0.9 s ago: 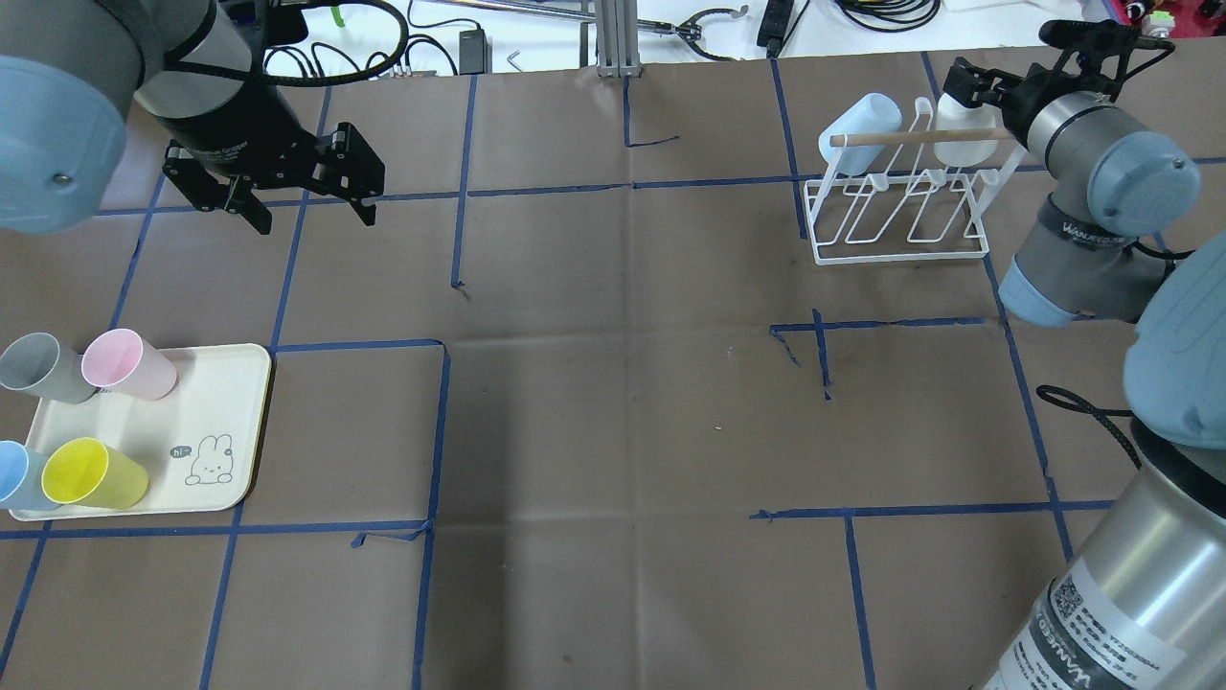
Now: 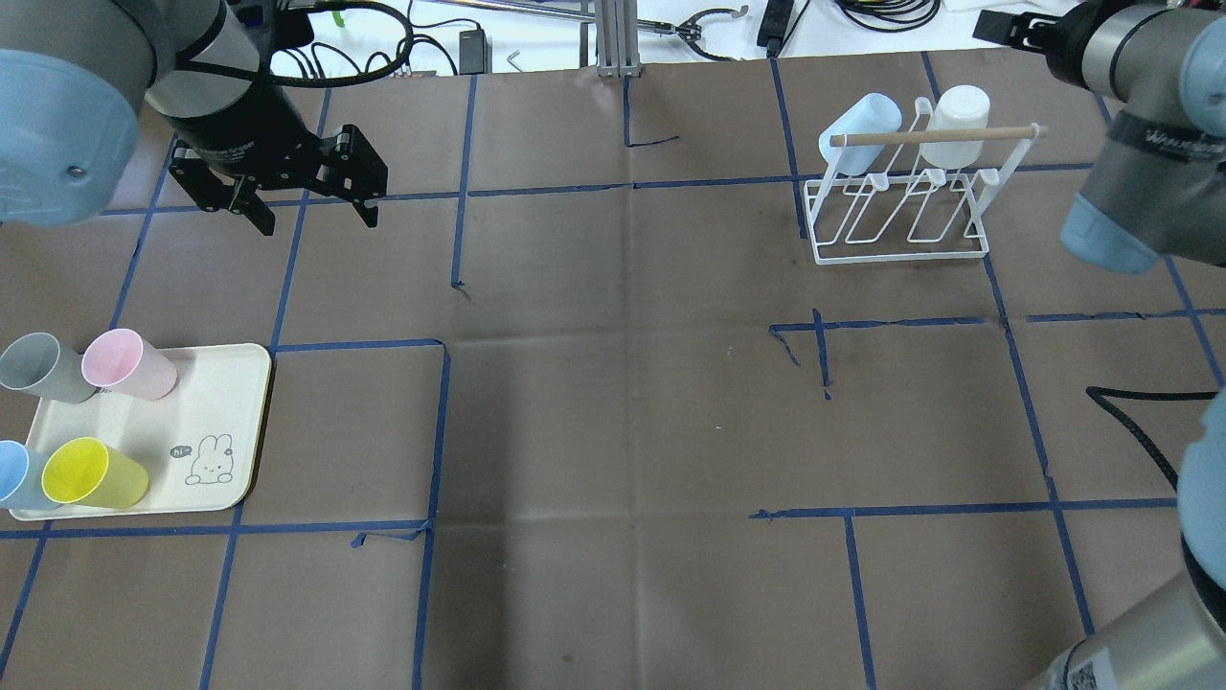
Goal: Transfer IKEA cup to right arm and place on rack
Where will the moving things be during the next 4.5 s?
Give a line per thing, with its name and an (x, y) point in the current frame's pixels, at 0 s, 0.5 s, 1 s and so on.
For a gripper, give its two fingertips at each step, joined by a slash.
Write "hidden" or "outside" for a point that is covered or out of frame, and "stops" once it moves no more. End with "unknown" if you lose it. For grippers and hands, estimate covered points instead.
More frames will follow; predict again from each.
robot's right gripper: (986, 22)/(1059, 35) (952, 36)/(1028, 53) (905, 72)/(989, 87) (877, 138)/(978, 150) (892, 143)/(1007, 153) (892, 146)/(1008, 155) (887, 157)/(1002, 166) (874, 190)/(986, 198) (860, 210)/(971, 216) (859, 213)/(969, 218)

